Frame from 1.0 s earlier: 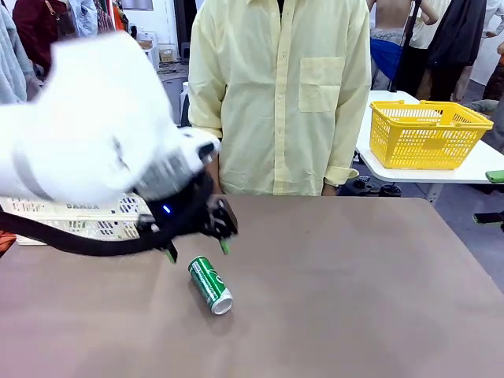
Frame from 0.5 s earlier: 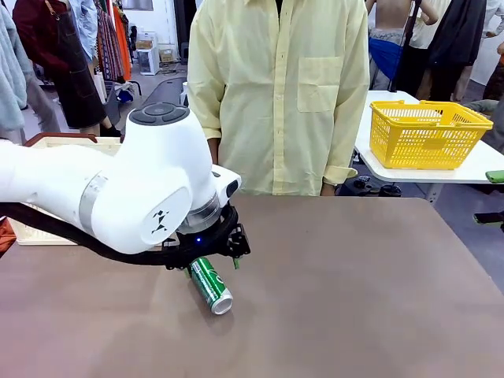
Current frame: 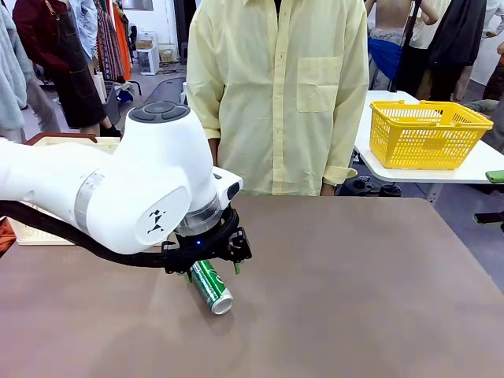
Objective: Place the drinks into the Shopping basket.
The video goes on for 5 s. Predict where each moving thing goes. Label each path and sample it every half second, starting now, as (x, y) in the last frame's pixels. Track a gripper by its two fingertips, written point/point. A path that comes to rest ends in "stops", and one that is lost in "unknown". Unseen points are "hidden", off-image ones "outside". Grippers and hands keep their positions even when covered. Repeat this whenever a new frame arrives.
green drink can: (210, 285) (210, 285) (210, 285) (210, 284) (208, 281) (206, 278) (191, 274) (158, 269) (139, 243) (112, 183) (120, 148)
robot's left gripper: (237, 269)/(192, 276) (218, 278)/(177, 295) (230, 273)/(194, 290) (224, 279)/(189, 294) (222, 283)/(197, 293) (216, 282)/(198, 289) (209, 268)/(187, 273) (173, 264)/(147, 261) (172, 266)/(146, 263) (126, 181)/(103, 182) (137, 150)/(118, 152)

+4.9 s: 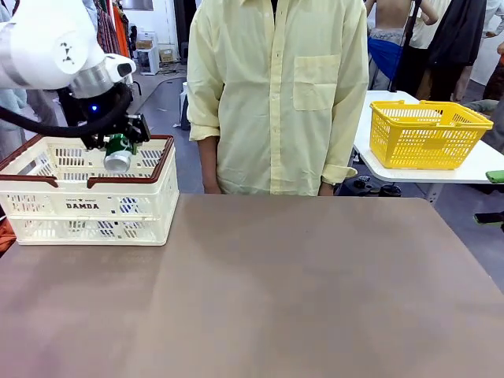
green drink can: (120, 150) (121, 137) (122, 153) (124, 170) (125, 176) (128, 195) hidden hidden hidden hidden hidden
robot's left gripper: (136, 156)/(117, 158) (135, 143)/(117, 144) (133, 164)/(115, 164) (138, 182)/(121, 181) (139, 184)/(121, 184) (139, 197)/(122, 197) (140, 195)/(117, 194) (145, 183)/(112, 183) (146, 158)/(113, 166) (125, 135)/(99, 163) (28, 194)/(32, 233)

